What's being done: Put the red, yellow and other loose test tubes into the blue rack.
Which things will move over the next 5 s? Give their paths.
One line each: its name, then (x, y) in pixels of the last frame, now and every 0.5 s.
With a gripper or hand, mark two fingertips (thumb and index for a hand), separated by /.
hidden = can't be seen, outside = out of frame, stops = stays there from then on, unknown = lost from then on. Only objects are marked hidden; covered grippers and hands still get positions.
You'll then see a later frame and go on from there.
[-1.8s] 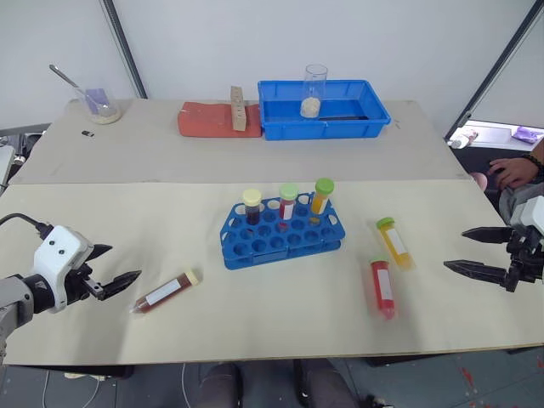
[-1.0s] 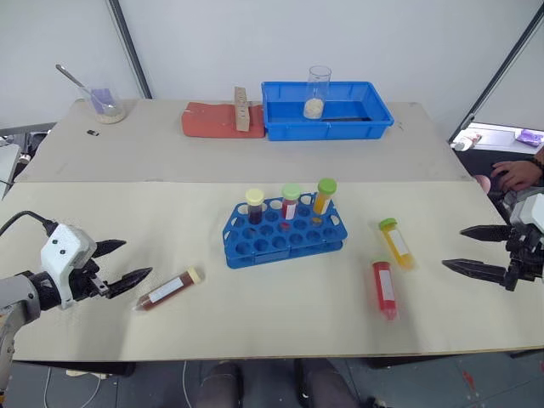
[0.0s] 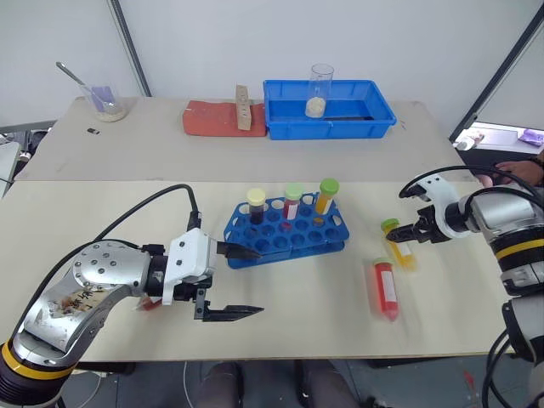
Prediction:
yellow test tube with green cap: (399, 244) (406, 242) (386, 224) (355, 210) (335, 211) (329, 215) (330, 220) stops
red test tube with pale green cap: (384, 288) (384, 288) (384, 288) (384, 288) (384, 288) (384, 288) (384, 288) (384, 288) (385, 288) (395, 291) (393, 287)
left gripper: (262, 256)/(264, 309) (264, 256)/(267, 309) (260, 240)/(265, 288) (256, 226)/(265, 271) (257, 231)/(265, 276) (256, 231)/(265, 277) (258, 232)/(266, 279) (269, 249)/(273, 299) (282, 268)/(279, 321) (281, 268)/(280, 321) (278, 265)/(278, 317)
right gripper: (400, 196)/(385, 237) (400, 217)/(390, 237) (381, 208)/(370, 217) (356, 192)/(341, 199) (339, 193)/(323, 199) (337, 199)/(317, 205) (352, 217)/(324, 233) (375, 230)/(349, 257) (390, 236)/(372, 269) (383, 264)/(374, 277) (380, 265)/(371, 274)
human hand: (496, 166)/(493, 176) (510, 174)/(513, 184) (511, 177)/(516, 187) (503, 178)/(508, 186) (487, 168)/(492, 178) (480, 164)/(483, 176) (483, 171)/(487, 180) (483, 174)/(488, 182) (478, 171)/(483, 179) (476, 168)/(480, 177) (475, 167)/(479, 177)

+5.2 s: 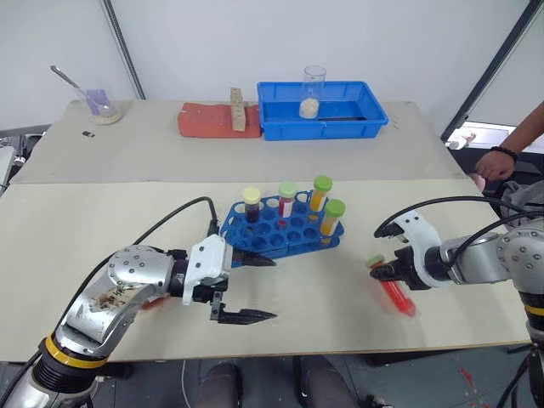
yellow test tube with green cap: (331, 222) (331, 222) (331, 222) (331, 222) (331, 223) (332, 224) (332, 224) (333, 225) (337, 225) stops
red test tube with pale green cap: (392, 286) (315, 226) (301, 217) (292, 213) (293, 224) (294, 232) (294, 232) (296, 232) (300, 233) stops
brown test tube with cream cap: (167, 291) (167, 291) (167, 291) (167, 291) (167, 291) (167, 291) (167, 291) (168, 289) (172, 283) (176, 278) (213, 252)
left gripper: (277, 264)/(277, 315) (236, 235)/(244, 279) (239, 235)/(248, 279) (241, 234)/(251, 278) (240, 233)/(251, 275) (239, 229)/(251, 270) (182, 246)/(191, 285) (165, 261)/(171, 294) (179, 261)/(184, 284) (192, 262)/(196, 274) (228, 234)/(234, 247)
right gripper: (380, 264)/(370, 273) (316, 205)/(300, 217) (306, 196)/(287, 206) (300, 192)/(278, 201) (303, 202)/(278, 211) (302, 207)/(276, 224) (307, 241)/(294, 278) (306, 256)/(300, 303) (306, 257)/(302, 305) (306, 258)/(303, 307) (320, 254)/(314, 301)
human hand: (475, 167)/(479, 177) (475, 168)/(479, 178) (474, 168)/(478, 178) (475, 171)/(480, 182) (484, 188)/(494, 202) (522, 238)/(537, 253) outside outside outside outside outside

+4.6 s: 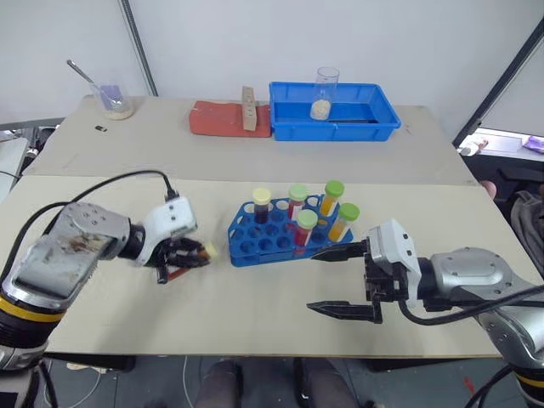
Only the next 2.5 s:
brown test tube with cream cap: (186, 263) (219, 249) (252, 235) (278, 223) (273, 225) (267, 236)
left gripper: (205, 247)/(210, 260) (234, 231)/(240, 244) (263, 216)/(271, 229) (284, 204)/(294, 216) (275, 206)/(290, 219) (257, 216)/(281, 241)
right gripper: (309, 257)/(306, 305) (323, 253)/(316, 300) (336, 249)/(327, 294) (347, 244)/(334, 288) (346, 239)/(330, 278) (347, 239)/(330, 277)

